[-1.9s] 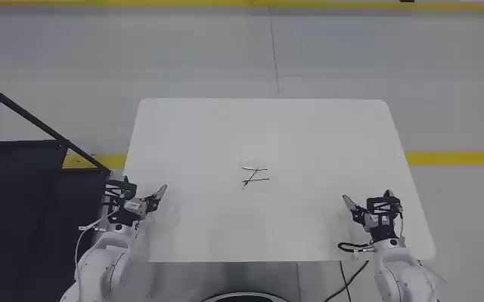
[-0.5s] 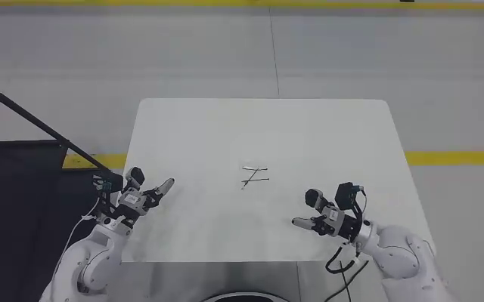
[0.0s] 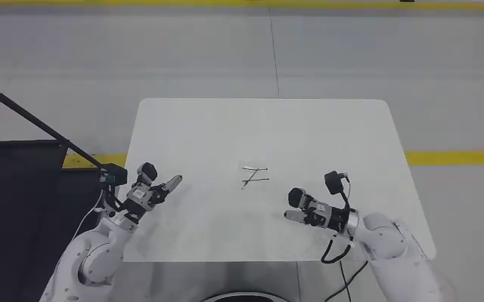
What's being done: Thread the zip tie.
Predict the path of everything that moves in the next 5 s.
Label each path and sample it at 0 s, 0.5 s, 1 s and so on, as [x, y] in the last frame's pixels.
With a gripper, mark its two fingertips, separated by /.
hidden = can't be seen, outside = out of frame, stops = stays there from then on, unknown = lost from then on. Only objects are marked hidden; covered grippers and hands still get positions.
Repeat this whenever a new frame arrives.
black zip tie: [256, 180] [256, 180] [256, 180] [256, 180] [256, 180] [256, 180] [254, 179] [256, 177] [263, 184] [267, 209] [261, 216]
robot's left gripper: [149, 166]/[182, 178] [151, 166]/[179, 180] [157, 169]/[184, 180] [160, 171]/[183, 178] [160, 171]/[183, 178] [160, 171]/[183, 178] [160, 171]/[183, 178] [160, 171]/[183, 178] [160, 170]/[184, 178] [176, 174]/[195, 196] [192, 191]/[206, 226]
robot's right gripper: [286, 216]/[290, 194] [291, 206]/[285, 191] [279, 189]/[285, 184] [274, 176]/[282, 178] [269, 176]/[275, 178] [266, 176]/[272, 178] [265, 176]/[269, 178] [266, 177]/[266, 177] [273, 181]/[274, 181] [282, 206]/[282, 206] [267, 212]/[267, 212]

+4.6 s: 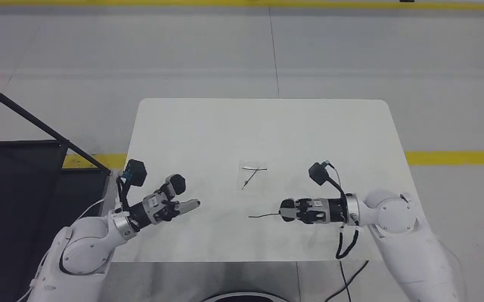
black zip tie: [268, 214] [260, 217] [252, 219] [244, 221] [239, 225] [236, 226] [234, 225] [233, 223] [225, 201] [224, 192] [226, 191]
robot's left gripper: [182, 178]/[199, 205] [192, 191]/[206, 226] [207, 194]/[217, 238] [220, 198]/[224, 247] [230, 203]/[232, 254] [238, 216]/[239, 238] [240, 226]/[240, 227] [239, 220]/[239, 221] [228, 194]/[228, 195] [226, 189]/[227, 190] [228, 184]/[228, 184]
robot's right gripper: [279, 212]/[279, 211] [267, 212]/[267, 212] [257, 224]/[257, 224] [252, 216]/[252, 215] [244, 224]/[244, 224] [241, 220]/[241, 220] [241, 221]/[241, 220] [238, 228]/[245, 203] [241, 243]/[248, 201] [234, 238]/[244, 200] [219, 220]/[228, 195]

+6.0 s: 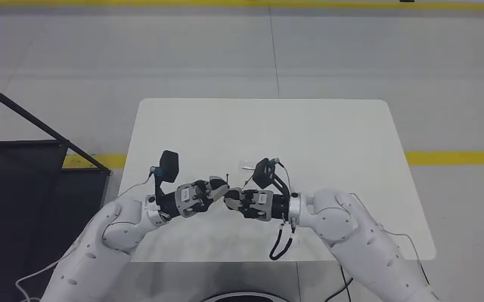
black zip tie: [227, 189] [229, 187] [229, 187] [228, 190] [227, 191] [227, 190] [226, 190] [222, 190] [210, 197] stops
robot's left gripper: [229, 184]/[229, 184] [227, 179]/[230, 186] [226, 175]/[231, 192] [228, 176]/[232, 190] [232, 183]/[232, 187] [232, 184]/[232, 184] [231, 183]/[231, 183] [225, 178]/[225, 178] [213, 193]/[213, 193] stops
robot's right gripper: [223, 202]/[223, 201] [224, 200]/[224, 200] [224, 202]/[224, 202] [222, 207]/[223, 207] [222, 207]/[223, 207] [223, 206]/[223, 206] [223, 207]/[223, 207] [224, 211]/[233, 193] [250, 195]/[281, 176] [251, 192]/[286, 176] [258, 176]/[277, 174]

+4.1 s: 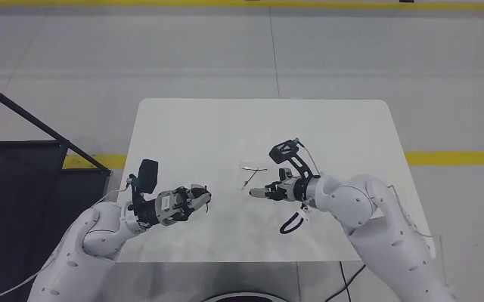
black zip tie: [207, 199] [207, 197] [207, 196] [207, 196] [207, 196] [207, 196] [207, 196] [207, 196] [209, 197] [214, 202] [218, 206]
black zip tie: [255, 169] [255, 169] [255, 169] [255, 169] [255, 169] [255, 169] [255, 168] [257, 165] [263, 167] [268, 180] [262, 194]
robot's left gripper: [212, 193]/[212, 193] [212, 190]/[213, 191] [212, 189]/[212, 190] [212, 189]/[212, 190] [212, 189]/[212, 190] [212, 189]/[212, 190] [212, 189]/[212, 190] [212, 189]/[212, 190] [212, 189]/[212, 190] [218, 198]/[218, 198] [223, 200]/[223, 201]
robot's right gripper: [250, 194]/[282, 175] [251, 189]/[288, 177] [259, 174]/[275, 173] [260, 170]/[275, 170] [260, 168]/[272, 168] [260, 168]/[271, 169] [261, 168]/[269, 168] [264, 167]/[265, 167] [270, 164]/[271, 164] [280, 185]/[281, 185] [271, 203]/[272, 203]

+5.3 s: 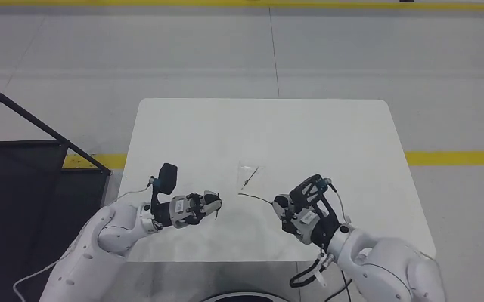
black zip tie: [218, 206] [217, 191] [221, 192] stops
black zip tie: [259, 198] [254, 198] [249, 200] [247, 198] [244, 195] [243, 193] [242, 192] [245, 191] [248, 191] stops
robot's left gripper: [223, 200]/[223, 201] [221, 185]/[221, 185] [225, 187]/[225, 187] [226, 186]/[226, 186] stops
robot's right gripper: [271, 203]/[271, 203] [266, 203]/[267, 203] [263, 203]/[263, 203] [260, 204]/[261, 204] [258, 199]/[258, 199] [256, 197]/[257, 197] [256, 197]/[256, 197] [257, 195]/[257, 195] [262, 197]/[262, 197] stops

